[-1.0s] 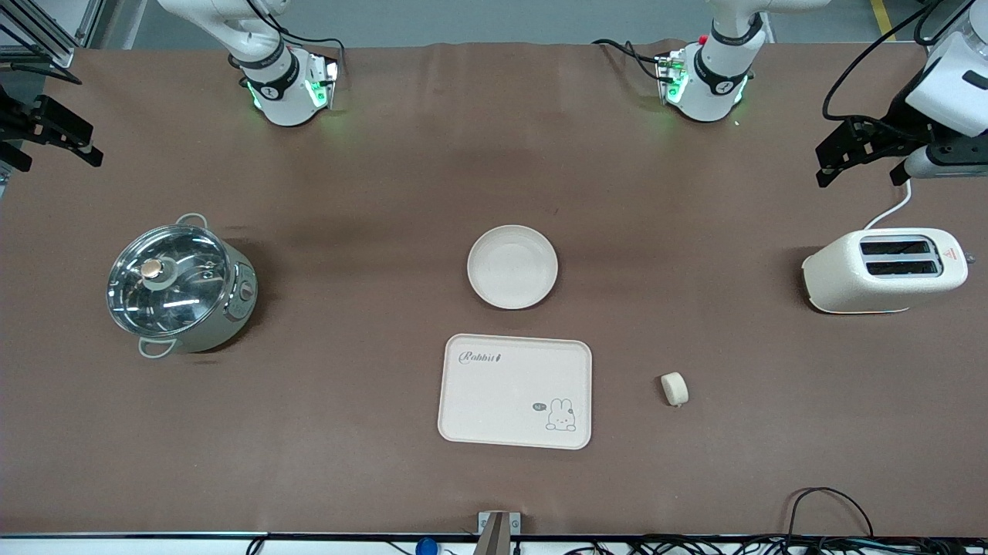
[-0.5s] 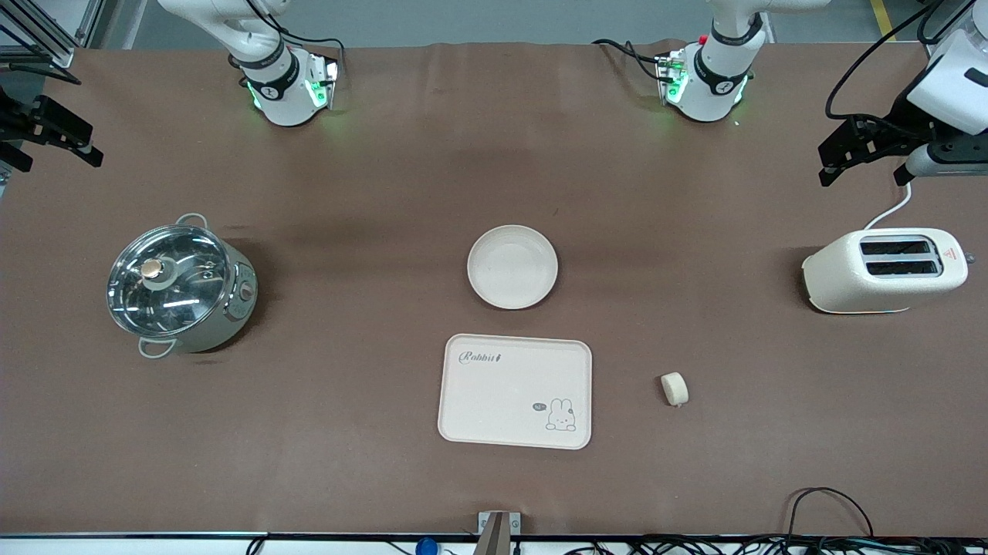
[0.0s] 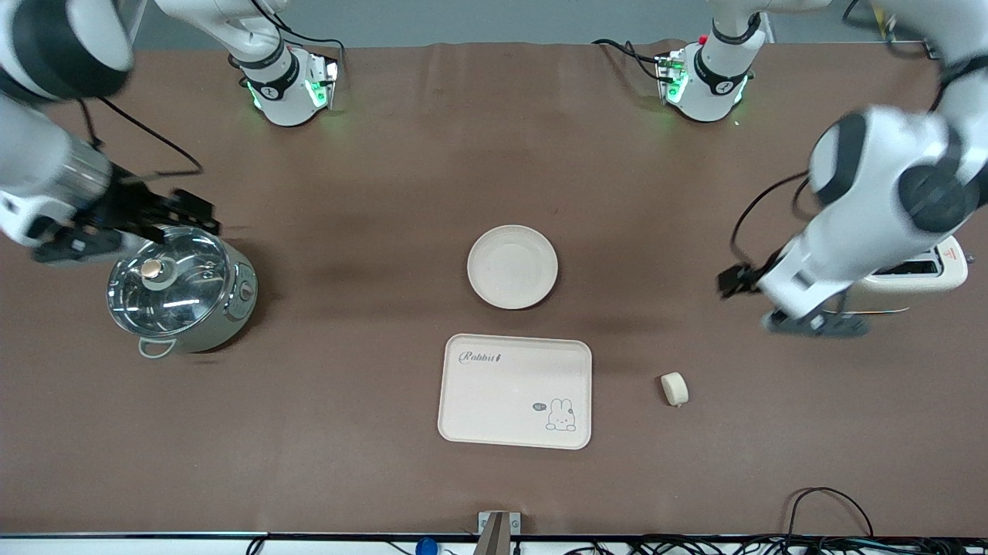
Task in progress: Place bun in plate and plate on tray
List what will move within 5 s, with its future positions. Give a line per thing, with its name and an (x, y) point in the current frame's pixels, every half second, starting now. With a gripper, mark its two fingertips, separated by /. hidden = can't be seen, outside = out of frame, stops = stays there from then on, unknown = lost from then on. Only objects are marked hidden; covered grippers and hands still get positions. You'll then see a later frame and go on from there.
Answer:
round cream plate: (513, 267) (513, 267) (513, 267) (513, 267) (513, 268) (516, 290) (516, 322) (511, 348) (511, 362) (514, 374) (506, 384)
small pale bun: (675, 388) (675, 388) (675, 388) (675, 388) (672, 388) hidden hidden (513, 330) (496, 338) (491, 356) (486, 365)
robot's left gripper: (725, 295)/(777, 298) (640, 361)/(682, 368) (651, 373)/(694, 385) (658, 380)/(698, 391) (673, 389)/(684, 392) (631, 365)/(635, 366) (535, 302)/(538, 302) (523, 304)/(552, 298) (540, 308)/(582, 301) (666, 301)/(720, 302) (805, 244)/(869, 249)
robot's right gripper: (165, 238)/(216, 230) (314, 275)/(359, 269) (414, 283)/(454, 280) (445, 277)/(479, 274) (461, 280)/(472, 280) (473, 279)/(475, 279) (474, 310)/(476, 311) (465, 342)/(467, 342) (465, 349)/(467, 349) (470, 364)/(471, 365) (458, 374)/(469, 377)

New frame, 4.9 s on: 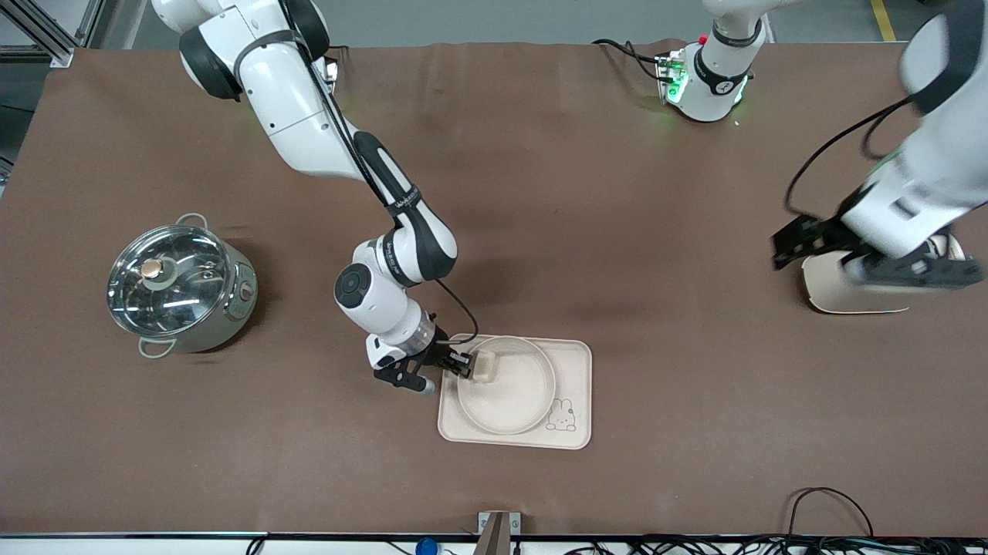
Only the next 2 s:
robot's left gripper: (777, 264)/(838, 268) (818, 213)/(887, 218) (838, 213)/(906, 217) (839, 201)/(908, 206) (833, 182)/(900, 186)
robot's right gripper: (460, 373)/(466, 375) (418, 369)/(450, 379) (262, 305)/(306, 312) (94, 207)/(150, 211) (37, 162)/(104, 169)

